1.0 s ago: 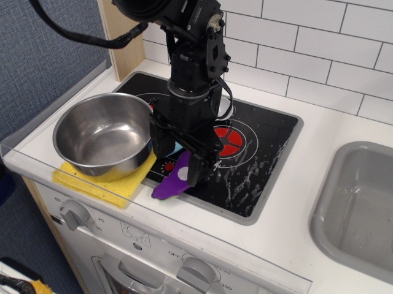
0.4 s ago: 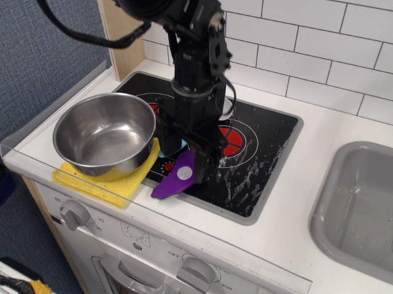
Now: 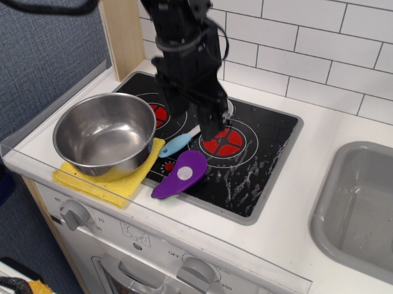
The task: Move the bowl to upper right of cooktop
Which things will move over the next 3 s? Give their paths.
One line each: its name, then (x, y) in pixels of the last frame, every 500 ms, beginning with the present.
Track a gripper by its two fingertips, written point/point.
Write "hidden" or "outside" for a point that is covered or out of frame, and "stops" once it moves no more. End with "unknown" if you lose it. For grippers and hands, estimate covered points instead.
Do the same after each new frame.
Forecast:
stainless steel bowl: (105, 135) (105, 135) (104, 135) (117, 127) (139, 115) (224, 120) (250, 134)
black robot gripper: (176, 116)/(209, 138) (131, 127)/(163, 150) (119, 152)/(143, 170) (139, 143)/(150, 153) (164, 129)/(170, 135) (246, 141)/(251, 148) (261, 156)/(271, 169)

